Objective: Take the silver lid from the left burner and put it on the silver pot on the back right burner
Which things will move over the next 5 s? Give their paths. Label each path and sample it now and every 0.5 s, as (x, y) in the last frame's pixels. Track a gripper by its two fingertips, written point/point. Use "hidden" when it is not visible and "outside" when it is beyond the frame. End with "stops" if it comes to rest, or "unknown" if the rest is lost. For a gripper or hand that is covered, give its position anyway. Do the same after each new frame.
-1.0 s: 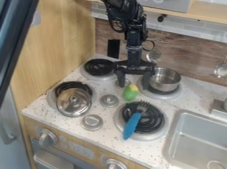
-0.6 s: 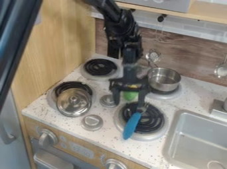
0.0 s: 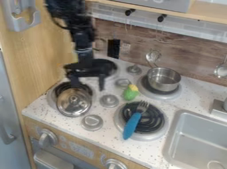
silver lid: (74, 102) (74, 102) (74, 102) (74, 102) (79, 101) (93, 99) (117, 90) (142, 76) (159, 74) (167, 71) (169, 70)
black robot gripper: (76, 90)/(101, 90) (61, 90)/(86, 88) (65, 95)/(83, 93) (68, 99)/(80, 98) (75, 100)/(83, 100) (89, 98)/(97, 97) (112, 88)/(120, 87) (137, 76)/(145, 75) (153, 72)/(160, 72) (162, 70)/(168, 70) (164, 68)/(170, 70)

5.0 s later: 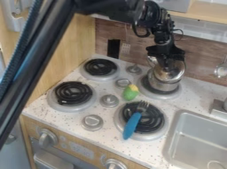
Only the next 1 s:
silver lid: (169, 70) (166, 73) (165, 74)
black robot gripper: (164, 68)/(170, 70) (161, 71)/(169, 72) (156, 69)/(171, 72)

